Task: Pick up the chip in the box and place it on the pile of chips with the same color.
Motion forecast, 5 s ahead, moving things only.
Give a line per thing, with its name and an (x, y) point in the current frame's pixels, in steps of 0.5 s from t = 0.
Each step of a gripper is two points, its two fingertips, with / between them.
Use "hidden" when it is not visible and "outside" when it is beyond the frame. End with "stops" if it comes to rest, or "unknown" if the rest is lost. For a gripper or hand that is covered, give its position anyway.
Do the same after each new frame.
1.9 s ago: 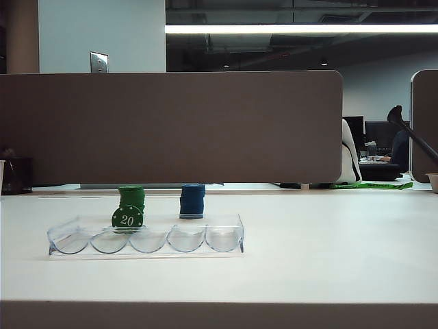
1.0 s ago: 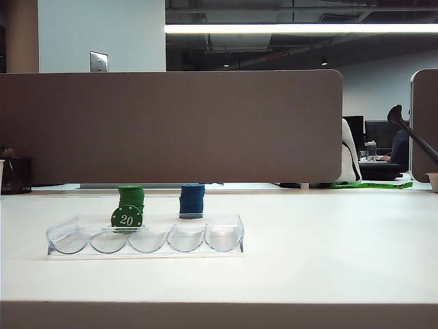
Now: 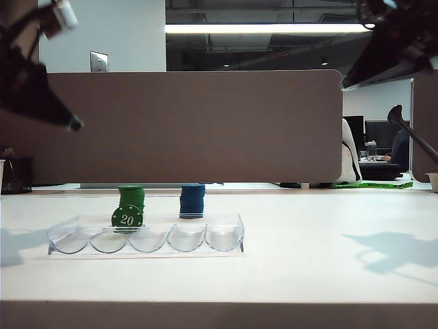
robot's left gripper: (75, 124)/(76, 124) (93, 140)/(93, 146) (117, 167)/(115, 173) (120, 172)/(118, 180) (125, 187)/(123, 196) (130, 192)/(128, 201) (132, 193)/(131, 200) (126, 206)/(125, 215) (125, 217)/(124, 225) (128, 213)/(127, 218) (129, 211)/(129, 216)
robot's right gripper: (345, 82)/(345, 82) (319, 114)/(319, 114) (316, 113)/(316, 113) (316, 115)/(316, 115) (316, 115)/(316, 115) (316, 115)/(316, 115) (316, 116)/(316, 116) (316, 116)/(316, 116) (316, 116)/(316, 116) (319, 124)/(319, 124) (319, 124)/(319, 124)

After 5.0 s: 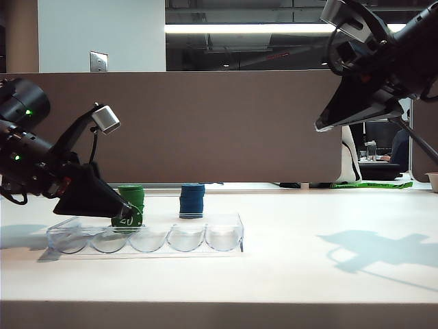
green poker chip: (127, 219) (127, 219) (127, 219) (127, 219) (127, 219) (127, 219) (136, 204) (150, 155) (101, 131) (95, 144) (103, 172)
robot's left gripper: (129, 211)/(129, 216) (132, 206)/(131, 211) (132, 206)/(132, 210) (132, 207)/(131, 211) (131, 210)/(131, 212) (131, 210)/(131, 211) (137, 198)/(137, 199) (151, 146)/(151, 145) (99, 125)/(100, 123) (89, 141)/(91, 139) (97, 176)/(99, 173)

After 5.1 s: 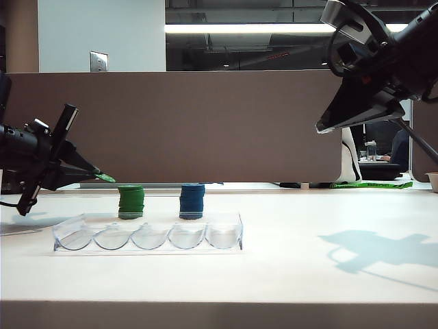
green poker chip: (105, 177) (113, 168) (120, 169) (128, 170) (136, 174) (131, 179) (130, 180) (131, 181) (131, 181) (136, 185) (136, 185)
robot's left gripper: (98, 176)/(100, 173) (104, 165)/(106, 162) (115, 169)/(116, 166) (118, 169)/(119, 166) (128, 173)/(129, 170) (124, 178)/(125, 176) (125, 178)/(126, 176) (125, 180)/(127, 175) (124, 181)/(128, 174) (123, 182)/(128, 172) (110, 149)/(112, 141)

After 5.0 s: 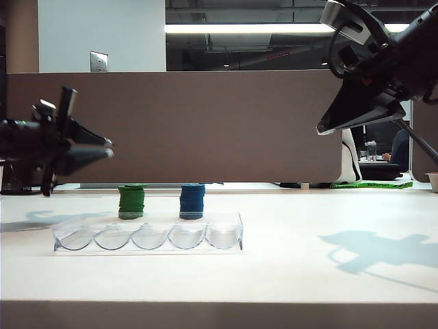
robot's left gripper: (111, 153)/(113, 143) (95, 109)/(96, 107) (83, 98)/(85, 96) (53, 84)/(55, 84) (22, 70)/(24, 69) outside outside outside outside outside outside
robot's right gripper: (321, 127)/(321, 127) (354, 95)/(354, 95) (384, 63)/(384, 63) (425, 50)/(425, 50) outside outside outside outside outside stops

